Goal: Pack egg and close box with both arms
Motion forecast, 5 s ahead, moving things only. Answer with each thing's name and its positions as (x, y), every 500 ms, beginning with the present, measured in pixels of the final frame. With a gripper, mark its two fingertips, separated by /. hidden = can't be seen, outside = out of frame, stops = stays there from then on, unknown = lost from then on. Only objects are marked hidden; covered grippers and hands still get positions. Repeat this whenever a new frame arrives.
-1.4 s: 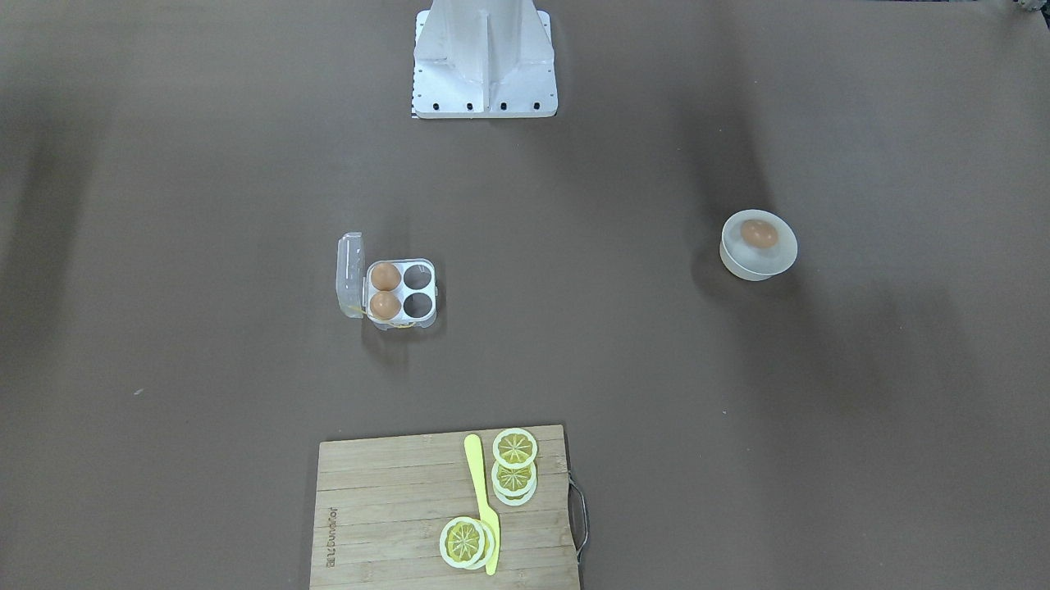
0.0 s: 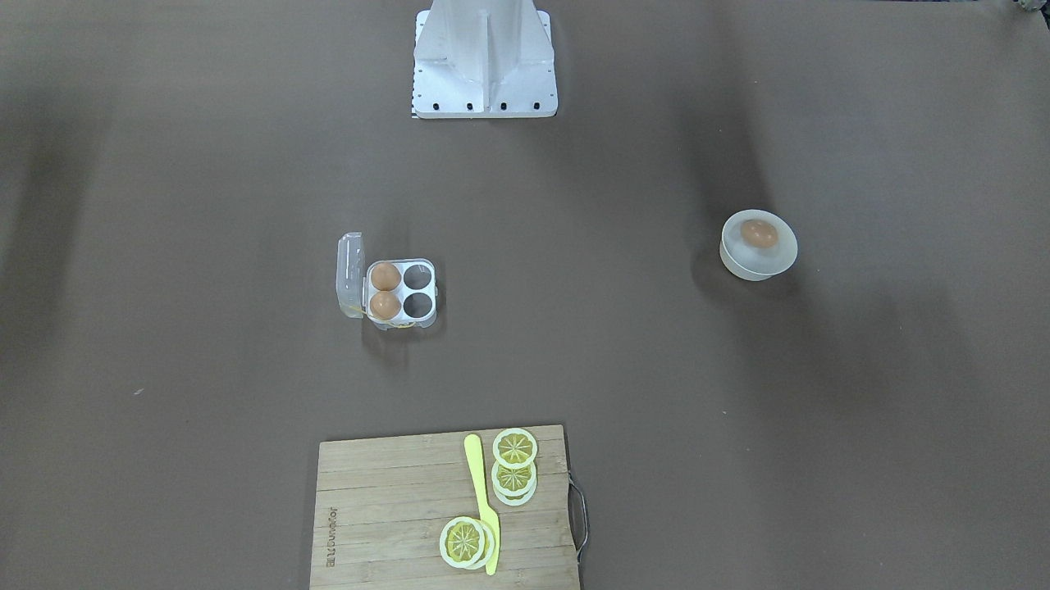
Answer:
robot's left gripper: outside outside outside/(1021, 156) (951, 180)/(910, 190) (819, 208)/(788, 237) (776, 218)/(753, 247) (770, 228)/(751, 253) stops

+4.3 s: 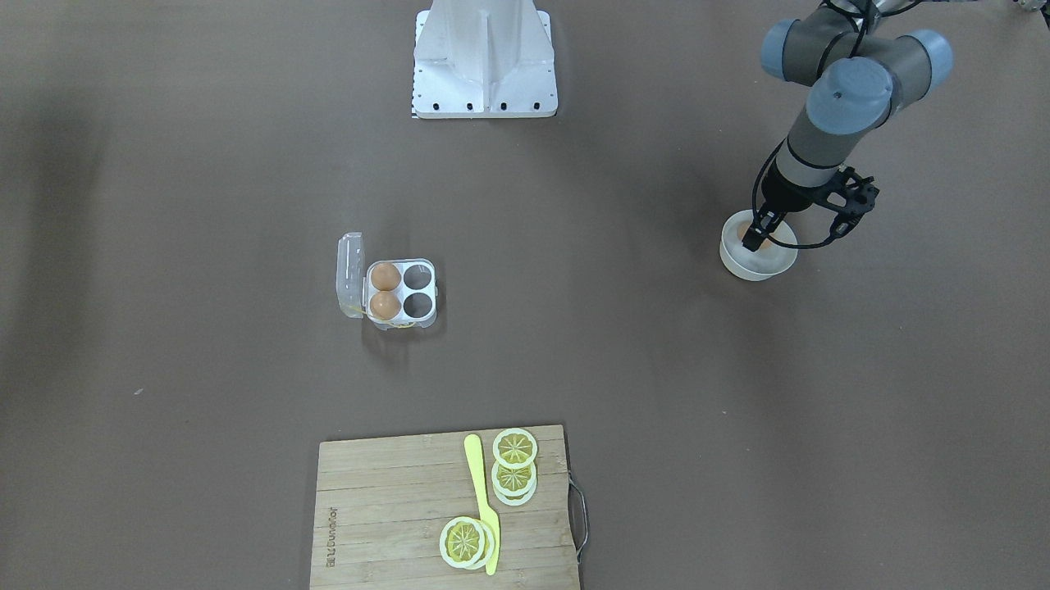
brown egg: (758, 234) (758, 234) (756, 233) (714, 240) (659, 249) (599, 258) (516, 264) (466, 260) (428, 254) (421, 261) (415, 267)
robot's left gripper: (766, 225)/(748, 248) (765, 225)/(747, 248) (760, 228)/(746, 245) (752, 223)/(737, 240) (719, 224)/(696, 232) (612, 266)/(582, 258) (527, 278)/(500, 260) (465, 258)/(439, 241) (440, 263)/(414, 247) (428, 274)/(403, 258) (426, 274)/(401, 258)

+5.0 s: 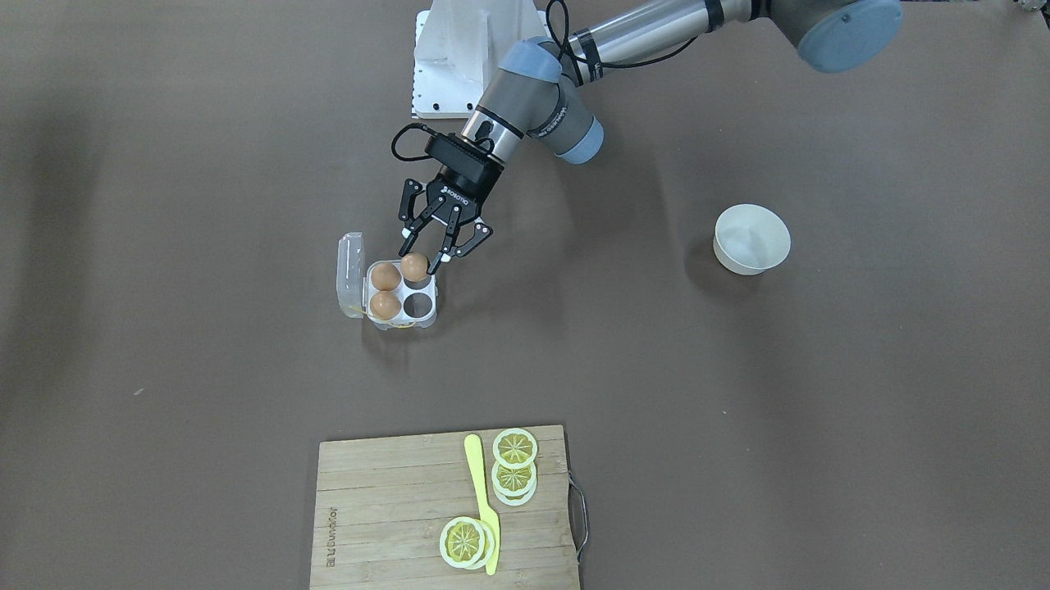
robot's left gripper: (426, 274)/(401, 258) (422, 267)/(398, 251) (428, 267)/(390, 242) (426, 262)/(376, 227) (497, 283)/(485, 275) (635, 290)/(635, 290) (792, 256)/(792, 256) (932, 224)/(907, 224) (1021, 208)/(987, 206) outside/(1029, 200) outside/(1045, 196)
robot's right gripper: outside outside outside outside outside (140, 265)/(72, 283) (249, 275)/(228, 280) (291, 268)/(287, 268) (318, 263)/(318, 263) (349, 265)/(349, 265) (385, 274)/(385, 274)

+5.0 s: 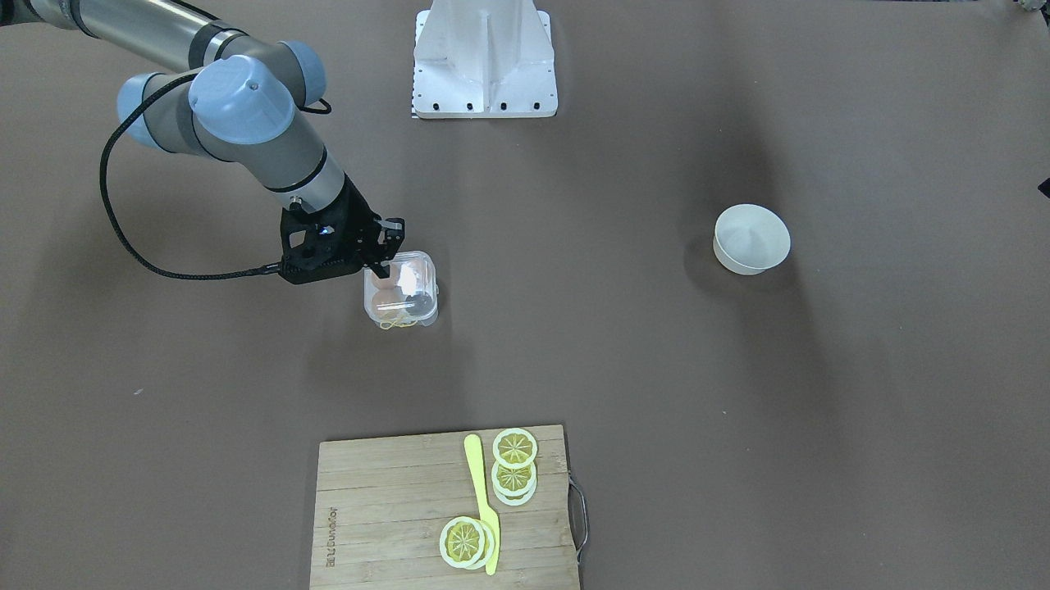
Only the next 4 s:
robot's left gripper: outside/(1044, 196) outside outside outside outside outside stops
robot's right gripper: (384, 274)/(384, 274) (317, 288)/(317, 288) (91, 301)/(91, 301) outside outside outside stops

